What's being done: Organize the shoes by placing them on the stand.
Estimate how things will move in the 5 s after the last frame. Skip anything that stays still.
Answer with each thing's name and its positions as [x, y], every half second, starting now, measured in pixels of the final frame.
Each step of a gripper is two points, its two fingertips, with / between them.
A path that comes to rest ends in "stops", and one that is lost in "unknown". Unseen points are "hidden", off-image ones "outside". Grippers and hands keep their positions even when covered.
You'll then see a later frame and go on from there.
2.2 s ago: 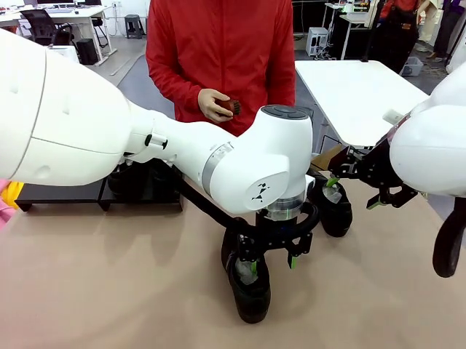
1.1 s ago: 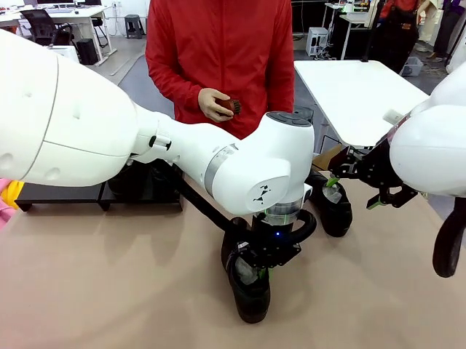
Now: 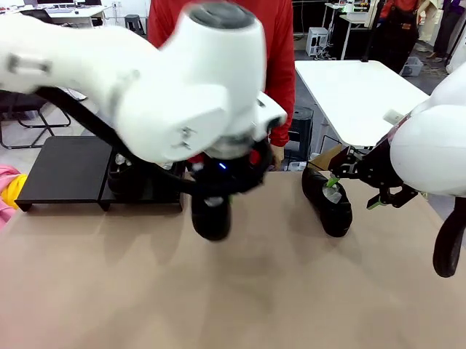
black leather shoe: [212, 185] [151, 142] [156, 146] [126, 147] [76, 143] [29, 137] [25, 132] [32, 131] [39, 138] [39, 143] [41, 147]
robot's left gripper: [239, 208]/[238, 208] [169, 152]/[168, 152] [170, 159]/[168, 158] [164, 167]/[162, 166] [63, 136]/[61, 136] [22, 144]/[20, 143] [29, 139]/[28, 139] [33, 142]/[32, 141] [44, 148]/[42, 148] [42, 152]/[40, 151] [43, 155]/[42, 155]

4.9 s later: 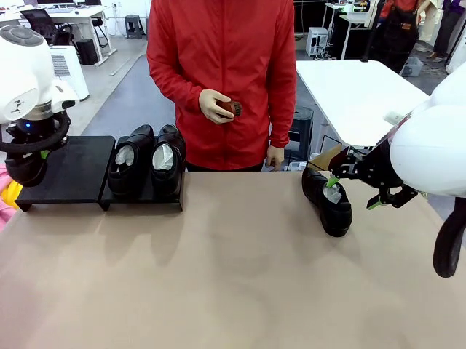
black leather shoe: [41, 146] [42, 151] [43, 156] stops
robot's left gripper: [44, 154]/[42, 154] [46, 159]/[45, 159] [47, 162]/[46, 162] [55, 162]/[40, 159] [63, 153]/[31, 151] [66, 157]/[30, 154] [66, 154]/[29, 150] [62, 120]/[20, 113] [104, 153]/[66, 141] [105, 182]/[69, 172] [108, 185]/[72, 179]
robot's right gripper: [367, 206]/[331, 184] [367, 206]/[331, 184] [367, 206]/[331, 184] [367, 206]/[331, 184] [367, 206]/[331, 184] [367, 206]/[331, 184] [367, 206]/[331, 184] [367, 206]/[331, 184] [367, 206]/[331, 184] [367, 205]/[331, 184] [352, 188]/[315, 179]

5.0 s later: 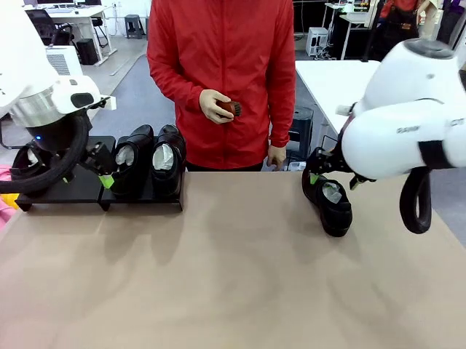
black leather shoe: [328, 201] [328, 201] [328, 201] [328, 201] [328, 201] [329, 201] [331, 200] [324, 185] [288, 219] [274, 238] [267, 250]
robot's right gripper: [352, 188]/[315, 179] [336, 185]/[304, 183] [331, 194]/[299, 191] [330, 201]/[298, 199] [324, 203]/[300, 203] [319, 205]/[311, 205] [319, 204]/[317, 204] [311, 184]/[310, 183] [276, 219]/[274, 219] [258, 246]/[256, 246] [251, 256]/[249, 256]

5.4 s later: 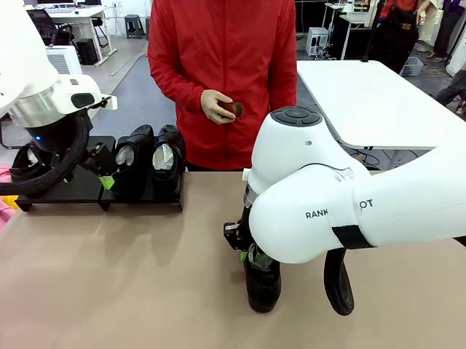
robot's left gripper: [109, 186]/[73, 178] [109, 186]/[73, 178] [109, 186]/[73, 178] [109, 186]/[73, 178] [109, 186]/[73, 178] [118, 189]/[83, 180] [197, 212]/[159, 211] [206, 219]/[167, 219] [233, 243]/[192, 247] [242, 252]/[201, 256] [253, 250]/[213, 254]
robot's right gripper: [253, 258]/[246, 258] [259, 253]/[233, 248] [267, 251]/[228, 242] [267, 252]/[228, 244] [269, 247]/[229, 239] [332, 198]/[289, 187] [384, 216]/[342, 200] [388, 222]/[346, 205] stops

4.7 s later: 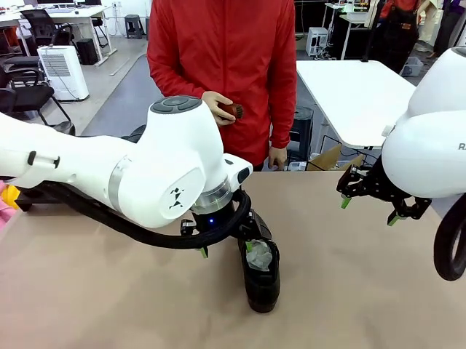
black leather shoe: [260, 262] [260, 262] [260, 262] [260, 262] [256, 251] [252, 241] [236, 222] [202, 191] [169, 159] [150, 142] [105, 123]
robot's left gripper: [247, 249]/[207, 253] [253, 255]/[213, 259] [257, 263]/[218, 264] [258, 265]/[233, 265] [247, 268]/[242, 268] [247, 267]/[245, 267] [218, 222]/[216, 222] [153, 164]/[151, 164] [132, 155]/[130, 155] [137, 158]/[135, 158] [94, 132]/[92, 132]

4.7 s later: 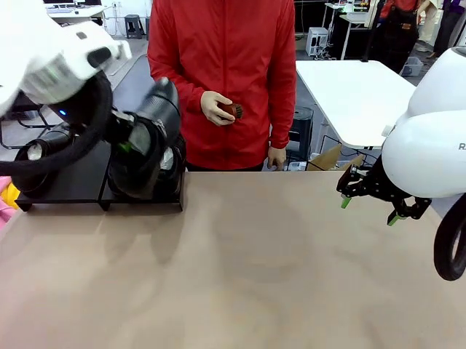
black leather shoe: [147, 139] [77, 113] [72, 117] [72, 123] [75, 131] [77, 138] [80, 144] [81, 150] [83, 155] [83, 158] [83, 159]
robot's left gripper: [133, 155]/[131, 155] [65, 126]/[63, 126] [45, 124]/[43, 124] [56, 131]/[54, 131] [57, 134]/[56, 135] [62, 148]/[60, 148] [62, 153]/[61, 153] [65, 158]/[63, 158] [69, 165]/[67, 165] [69, 165]/[67, 165] [71, 165]/[62, 166]

